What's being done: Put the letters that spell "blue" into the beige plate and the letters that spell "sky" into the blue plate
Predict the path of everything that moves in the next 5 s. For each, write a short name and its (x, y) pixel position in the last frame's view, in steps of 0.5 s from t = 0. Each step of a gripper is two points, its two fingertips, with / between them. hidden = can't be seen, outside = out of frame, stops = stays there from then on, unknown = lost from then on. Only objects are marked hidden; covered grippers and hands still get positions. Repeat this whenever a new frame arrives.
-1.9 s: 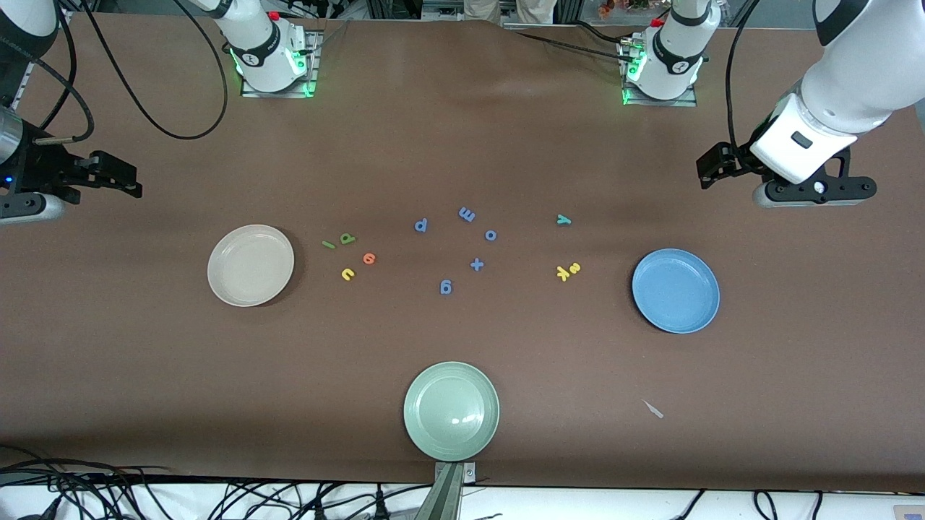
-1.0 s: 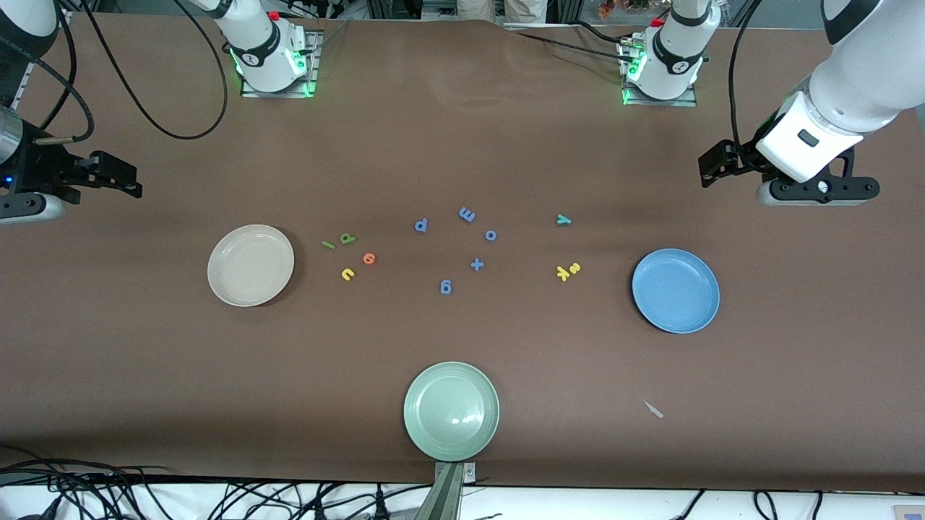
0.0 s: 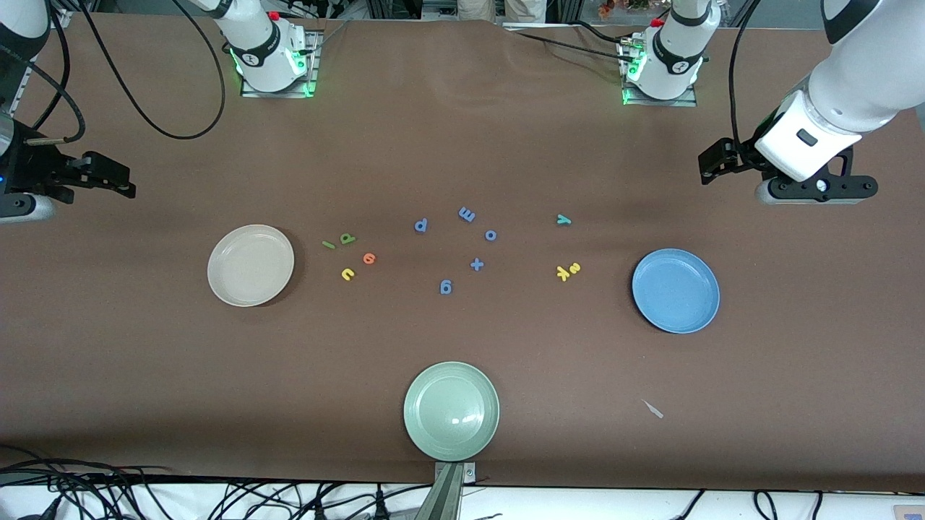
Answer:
robot's left gripper: (704, 179)/(759, 179) (704, 179)/(759, 178) (704, 178)/(759, 178) (704, 178)/(759, 178) (704, 177)/(759, 176) (704, 177)/(759, 176) (704, 177)/(760, 176) (707, 177)/(762, 177) (709, 177)/(765, 176) (719, 179)/(774, 179) (683, 188)/(736, 191)

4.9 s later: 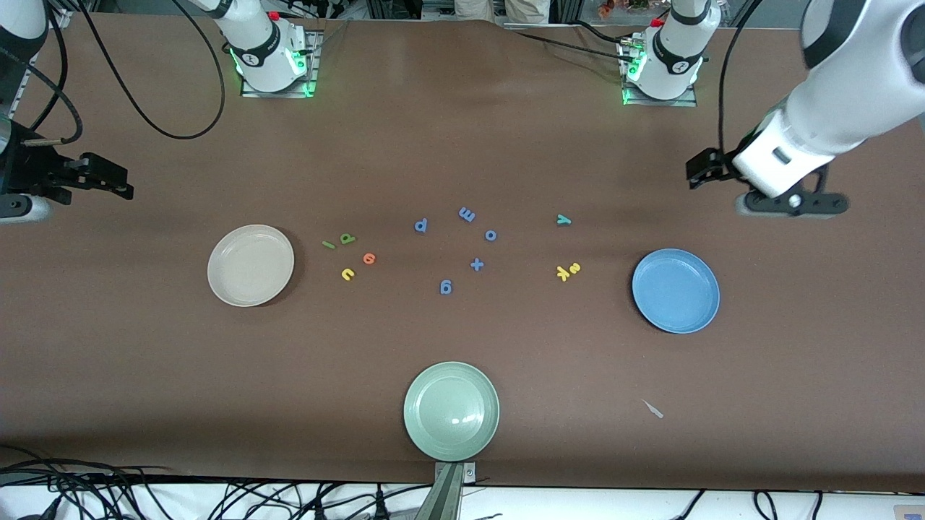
robot's left gripper: (692, 184)/(746, 186) (618, 223)/(662, 236) (590, 251)/(628, 270) (573, 258)/(606, 279) (569, 257)/(596, 274) (564, 259)/(580, 270) (569, 263)/(577, 268) (616, 259)/(624, 264) (655, 272)/(663, 277) (657, 270)/(678, 284) (619, 262)/(654, 282)
robot's right gripper: (73, 199)/(129, 194) (62, 198)/(118, 195) (135, 213)/(188, 210) (235, 247)/(284, 248) (285, 258)/(326, 261) (297, 249)/(334, 257) (304, 241)/(339, 251) (307, 237)/(340, 248) (312, 239)/(342, 249) (319, 242)/(339, 248) (321, 243)/(337, 248)

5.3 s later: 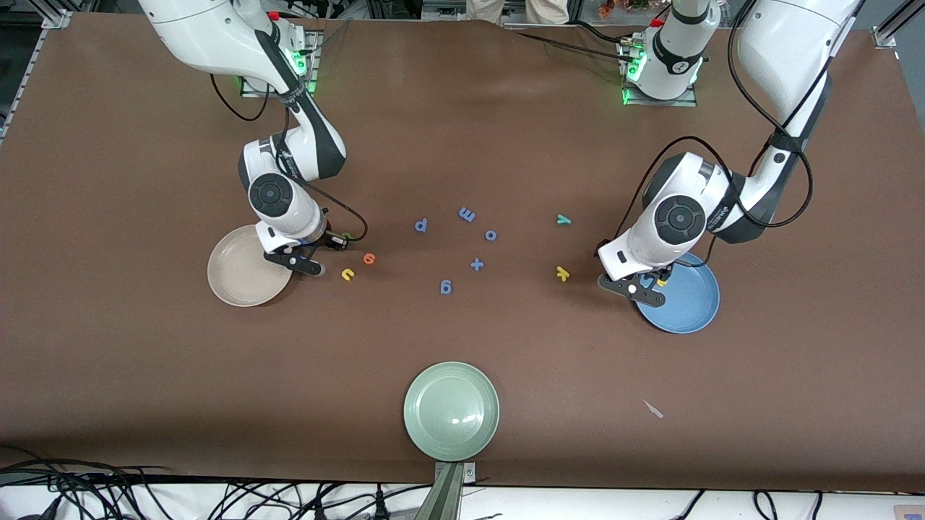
robot's left gripper: (606, 260)/(644, 273) (584, 259)/(623, 258) (564, 261)/(600, 246) (550, 274)/(576, 250) (550, 279)/(570, 259) (552, 280)/(571, 261) (555, 276)/(564, 266) (564, 272)/(570, 266) (595, 270)/(603, 265) (648, 281)/(657, 276) (653, 289)/(662, 286)
robot's right gripper: (322, 243)/(336, 248) (315, 247)/(328, 250) (258, 255)/(274, 257) (261, 248)/(291, 255) (314, 235)/(340, 248) (331, 232)/(356, 247) (336, 234)/(357, 246) (342, 237)/(354, 245) (341, 237)/(353, 244) (303, 240)/(317, 245) (251, 250)/(270, 254)

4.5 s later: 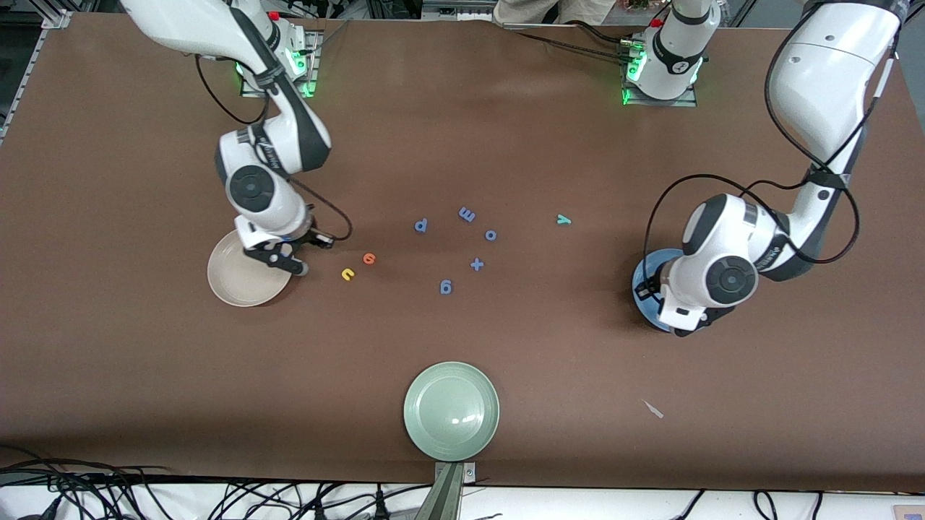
yellow letter u: (347, 273) (347, 273) (347, 273) (347, 273) (347, 273) hidden hidden hidden (257, 266) hidden hidden
robot's left gripper: (646, 280)/(654, 276) (654, 289)/(663, 285) (650, 297)/(671, 288) (642, 288)/(680, 278) (631, 277)/(671, 272) (589, 229)/(629, 226) (560, 216)/(597, 216) (547, 212)/(582, 215) (549, 215)/(581, 220) (555, 219)/(578, 224) (558, 221)/(572, 224)
robot's right gripper: (307, 240)/(321, 245) (251, 250)/(269, 254) (285, 252)/(312, 261) (332, 263)/(357, 275) (339, 264)/(364, 275) (338, 268)/(355, 276) (332, 273)/(341, 277) (257, 264)/(268, 266) (245, 253)/(268, 257) (311, 249)/(334, 259) (355, 253)/(375, 265)

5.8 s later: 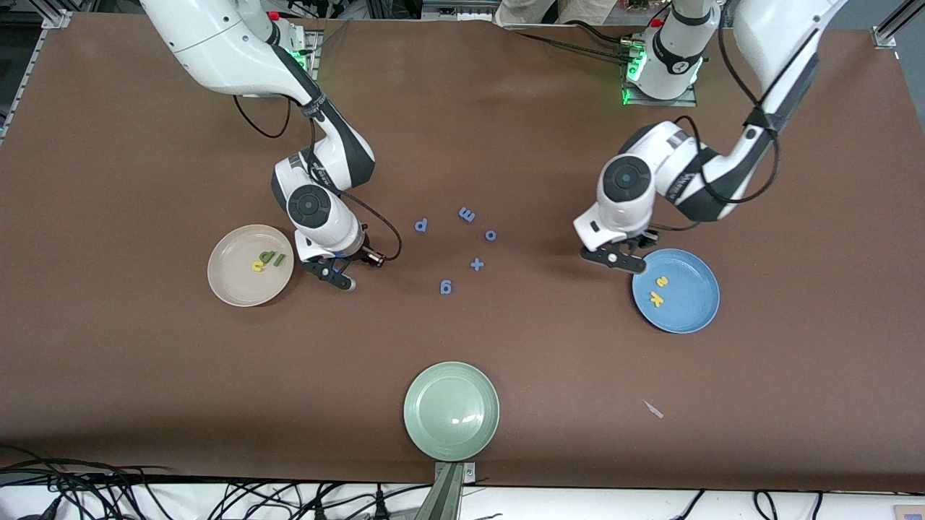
robot's left gripper: (614, 240)/(629, 244) (683, 256)/(699, 263) (696, 260)/(710, 266) (691, 262)/(708, 269) (679, 259)/(717, 277) (709, 231)/(758, 252) (746, 210)/(807, 232) (768, 190)/(827, 206) (761, 209)/(819, 214) (759, 178)/(817, 181) (757, 178)/(815, 181)
robot's right gripper: (361, 256)/(374, 263) (340, 260)/(350, 264) (251, 253)/(265, 256) (228, 247)/(267, 254) (192, 220)/(239, 229) (118, 178)/(173, 182) (118, 181)/(173, 183) (115, 183)/(171, 185) (104, 184)/(161, 186) stops

